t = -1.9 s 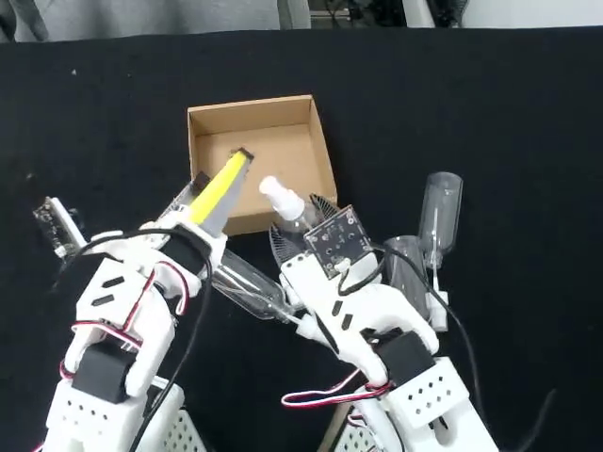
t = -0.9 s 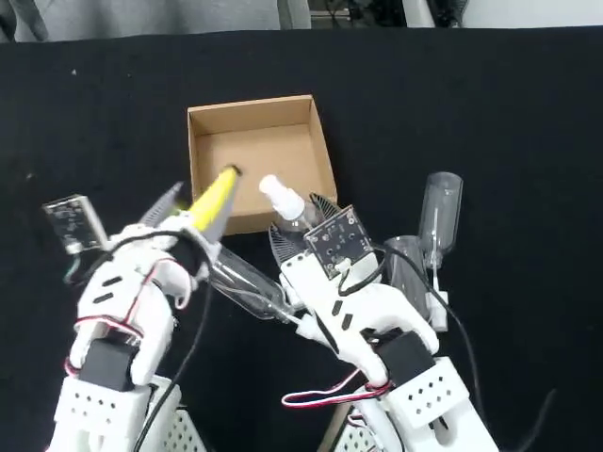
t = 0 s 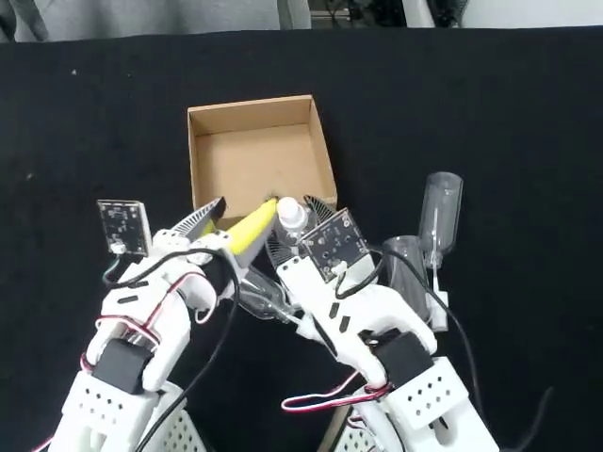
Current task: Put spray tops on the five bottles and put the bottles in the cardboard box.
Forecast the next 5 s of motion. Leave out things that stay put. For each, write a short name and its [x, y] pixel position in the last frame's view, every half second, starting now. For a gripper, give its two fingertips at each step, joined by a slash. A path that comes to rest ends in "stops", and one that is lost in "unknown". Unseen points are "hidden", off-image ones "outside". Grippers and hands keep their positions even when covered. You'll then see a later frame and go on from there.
clear bottle with spray top: [296, 223] [298, 229] [303, 238] [302, 239] [299, 231] [278, 186] [257, 150] [236, 130] [220, 115] [212, 118] [201, 108]
left gripper: [277, 198]/[223, 198] [236, 167]/[178, 176] [191, 171]/[140, 192] [175, 190]/[128, 216] [167, 205]/[122, 233] [167, 205]/[122, 233] [164, 205]/[119, 234] [156, 205]/[111, 236] stops
right gripper: [267, 229]/[305, 196] [269, 229]/[310, 199] [273, 233]/[313, 209] [273, 233]/[312, 210] [268, 230]/[308, 202] [248, 187]/[287, 159] [227, 152]/[266, 126] [205, 130]/[245, 108] [190, 115]/[229, 98] [184, 119]/[223, 102] [177, 111]/[217, 99]

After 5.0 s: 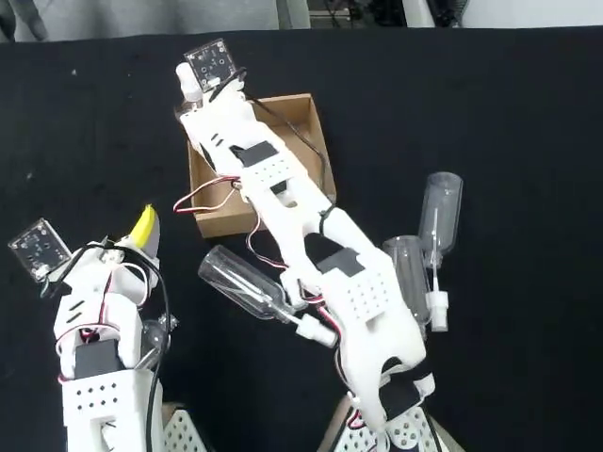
clear bottle with spray top: [201, 108] [204, 110] [208, 112] [212, 113] [216, 113] stops
right gripper: [177, 111]/[217, 99] [180, 111]/[219, 99] [182, 111]/[221, 99] [186, 112]/[226, 101] [196, 113]/[240, 105] [198, 113]/[250, 105] [228, 128]/[278, 114] [257, 143]/[306, 122] [320, 161]/[368, 146] [382, 179]/[429, 169] [415, 193]/[463, 189]

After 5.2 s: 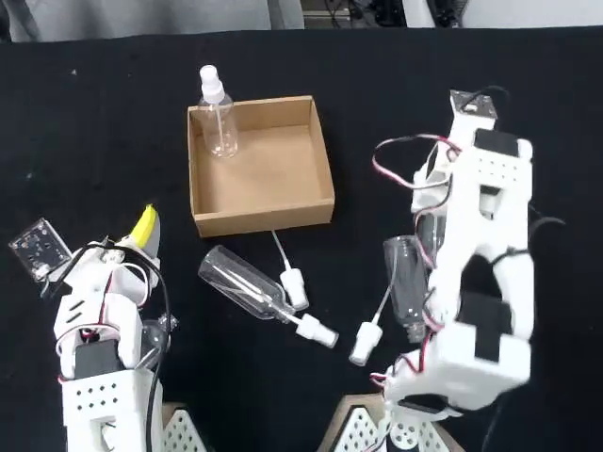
clear plastic bottle: [439, 218] [437, 218] [426, 216] [430, 222] [435, 232] [443, 250] stops
white spray top: hidden hidden [413, 286] [389, 280] [372, 277] [381, 284] stops
clear plastic bottle: [409, 285] [409, 285] [389, 287] [352, 285] [323, 282] stops
white spray top: [371, 331] [371, 331] [369, 330] [356, 329] [345, 329] stops
right gripper: [421, 198]/[468, 196] [418, 207]/[462, 206] [413, 206]/[451, 213] [423, 205]/[453, 227] [430, 204]/[457, 238] [423, 205]/[463, 236] [421, 206]/[466, 226] [426, 208]/[475, 214] [432, 212]/[481, 202] [440, 225]/[479, 196] [459, 246]/[481, 208]

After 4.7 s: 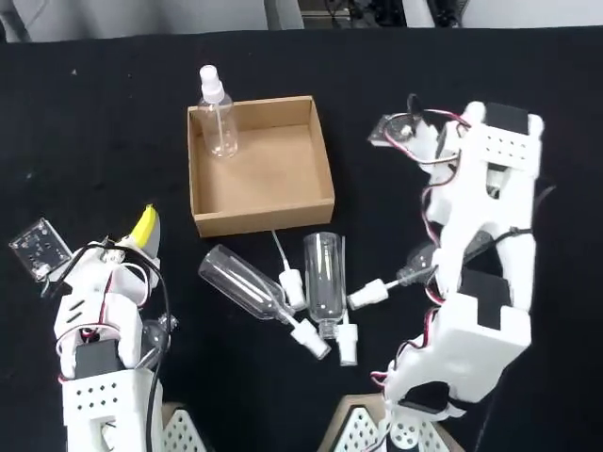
clear plastic bottle: [444, 254] [444, 254] [444, 254] [443, 257] [442, 260] [441, 262] [440, 262] [439, 262] [437, 266] [438, 263] [441, 258]
white spray top: [382, 288] [382, 288] [382, 288] [376, 274] [370, 260] [366, 247] [366, 236] [366, 225] [352, 226] [340, 230] [334, 230]
right gripper: [448, 231]/[481, 198] [466, 256]/[481, 215] [462, 274]/[466, 227] [454, 277]/[463, 235] [447, 281]/[460, 242] [442, 283]/[458, 247] [439, 283]/[458, 249] [437, 284]/[458, 250] [432, 286]/[455, 253] [427, 280]/[453, 248] [423, 271]/[452, 240]

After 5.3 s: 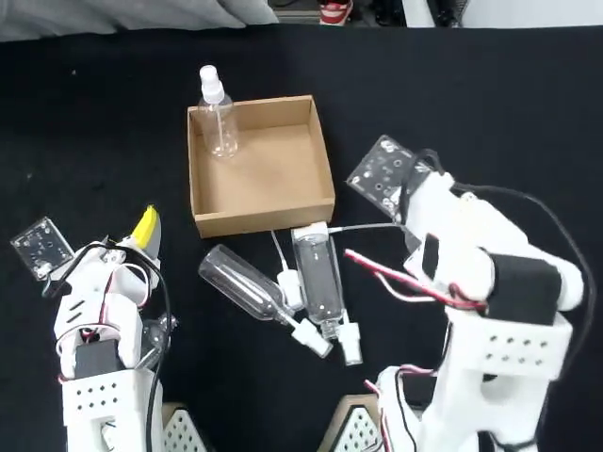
clear plastic bottle: [443, 254] [432, 249] [423, 245] [435, 239] [467, 247] [501, 250] [524, 257] [551, 262] [556, 284] stops
left gripper: [152, 205]/[107, 236] [148, 203]/[106, 240] [159, 210]/[117, 235] [194, 232]/[151, 231] [246, 287]/[219, 262] [280, 342]/[265, 296] [299, 368]/[294, 314] [305, 370]/[306, 319] [304, 371]/[309, 320] stops
right gripper: [420, 266]/[452, 235] [411, 250]/[446, 228] [402, 239]/[441, 227] [416, 227]/[456, 225] [453, 231]/[491, 240] [488, 231]/[524, 250] [513, 237]/[546, 261] [545, 240]/[576, 266] [556, 260]/[583, 289] stops

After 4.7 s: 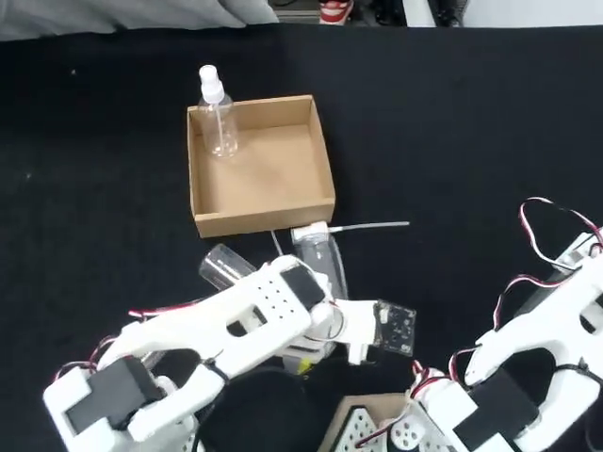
clear plastic bottle: [323, 282] [328, 282] [333, 282] [335, 282] [337, 282] [337, 282] [339, 281] stops
white spray top: [351, 328] [354, 327] [357, 327] [362, 327] [370, 326] stops
clear plastic bottle: [245, 283] [240, 289] [236, 295] [231, 287] hidden [237, 288] [232, 290] [226, 293] [220, 295] stops
white spray top: [302, 329] [303, 329] [303, 330] [301, 316] [295, 301] [295, 304] hidden hidden hidden hidden hidden
left gripper: [305, 372]/[312, 320] [306, 367]/[313, 322] [308, 362]/[314, 324] [300, 341]/[306, 311] [294, 318]/[300, 292] [298, 317]/[303, 287] [301, 314]/[305, 287] [304, 311]/[307, 287] [307, 308]/[309, 287] [314, 295]/[314, 275] [326, 276]/[322, 257]

